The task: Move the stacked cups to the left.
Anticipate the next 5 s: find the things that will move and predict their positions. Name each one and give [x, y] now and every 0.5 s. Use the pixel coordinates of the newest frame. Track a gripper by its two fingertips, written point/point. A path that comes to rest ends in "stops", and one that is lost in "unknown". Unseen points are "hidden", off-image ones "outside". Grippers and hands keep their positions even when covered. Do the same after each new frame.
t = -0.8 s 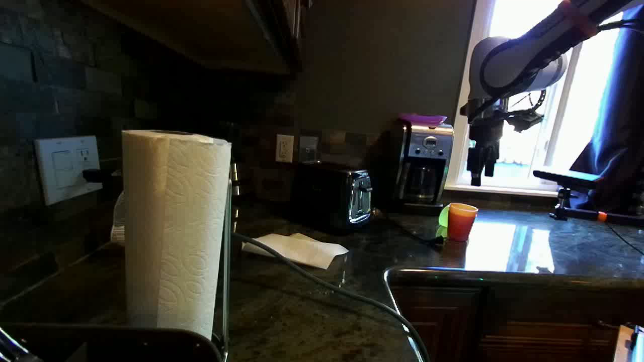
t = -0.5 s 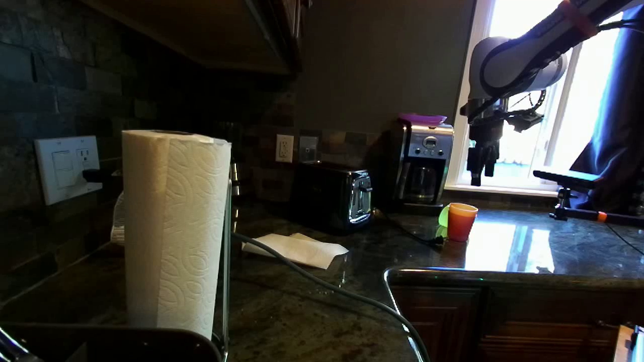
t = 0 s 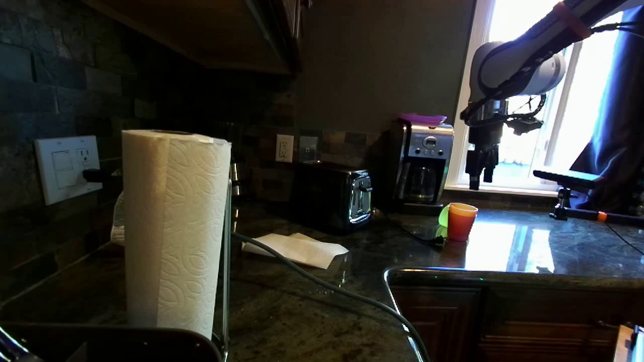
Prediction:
stacked orange and purple cups: [461, 222] [461, 222] [461, 222] [461, 223] [470, 220] [477, 198] [459, 186] [439, 186] [430, 189] [429, 227] [426, 275]
gripper: [487, 182]/[475, 190] [479, 201]/[465, 204] [471, 207]/[457, 211] [458, 220]/[452, 223] [464, 219]/[463, 220] [475, 197]/[475, 198] [463, 187]/[464, 189] [443, 186]/[445, 187] [443, 188]/[445, 190] [443, 223]/[447, 225] [447, 291]/[454, 294]

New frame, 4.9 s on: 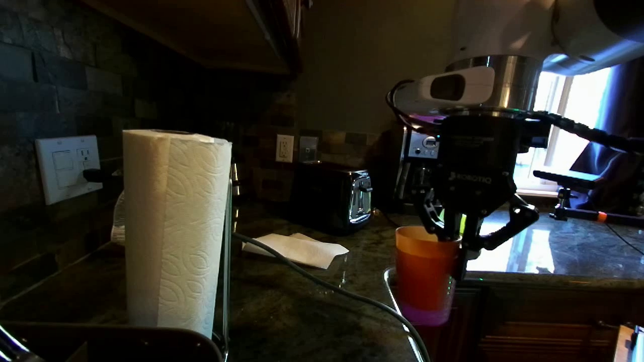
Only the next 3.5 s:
gripper: [449, 273]/[456, 276] [443, 353]/[452, 355] outside outside outside outside [339, 223]/[426, 246] [456, 206]/[537, 222]

